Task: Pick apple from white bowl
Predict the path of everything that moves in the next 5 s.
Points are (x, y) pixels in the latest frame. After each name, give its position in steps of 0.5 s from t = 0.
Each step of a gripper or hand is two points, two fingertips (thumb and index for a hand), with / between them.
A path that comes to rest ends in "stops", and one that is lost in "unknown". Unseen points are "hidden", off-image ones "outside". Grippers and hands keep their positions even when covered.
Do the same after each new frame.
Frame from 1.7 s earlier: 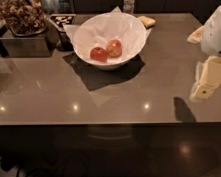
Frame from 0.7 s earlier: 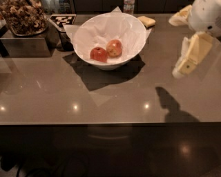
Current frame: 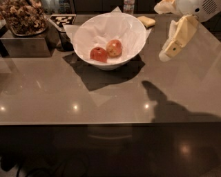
robot gripper: (162, 58)/(156, 9) (153, 57)/(152, 11) (146, 54)/(146, 17) (140, 50)/(139, 23) (130, 50)/(128, 27) (123, 51)/(118, 28) (123, 48)/(118, 26) (122, 45)/(117, 22) (119, 41)/(115, 22) (116, 38)/(114, 25) (117, 41)/(114, 25)
human hand on the right: outside outside outside outside outside outside outside outside outside (88, 4)/(93, 4) (118, 10)/(123, 12)

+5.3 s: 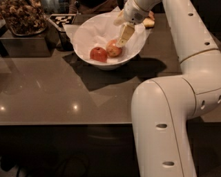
yellow sponge: (147, 22) hidden hidden (99, 6) hidden hidden hidden hidden hidden hidden hidden
clear plastic water bottle: (128, 7) (128, 7) hidden hidden hidden hidden hidden hidden (72, 2) (66, 5) (66, 7)
robot gripper: (118, 45)/(115, 24) (117, 48)/(114, 27) (116, 48)/(115, 28) (117, 45)/(119, 26) (117, 46)/(120, 28) (116, 48)/(119, 31) (115, 49)/(118, 31) (115, 48)/(117, 29) (114, 48)/(115, 29) (113, 48)/(115, 31) (112, 50)/(114, 34)
human hand on the right: (148, 16)/(154, 20) outside outside (85, 5)/(93, 5) (101, 3)/(114, 5) outside outside outside outside outside outside

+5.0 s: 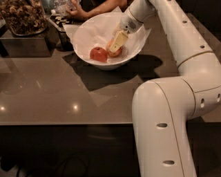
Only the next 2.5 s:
red-yellow apple: (114, 48) (114, 48) (114, 48) (113, 48) (115, 46) (116, 40)
clear plastic water bottle: (66, 7) (52, 6) hidden hidden hidden hidden
robot gripper: (112, 50)/(114, 34) (111, 49)/(113, 36) (111, 50)/(113, 38) (110, 50)/(112, 38) (111, 48)/(113, 37) (113, 43)/(114, 30)

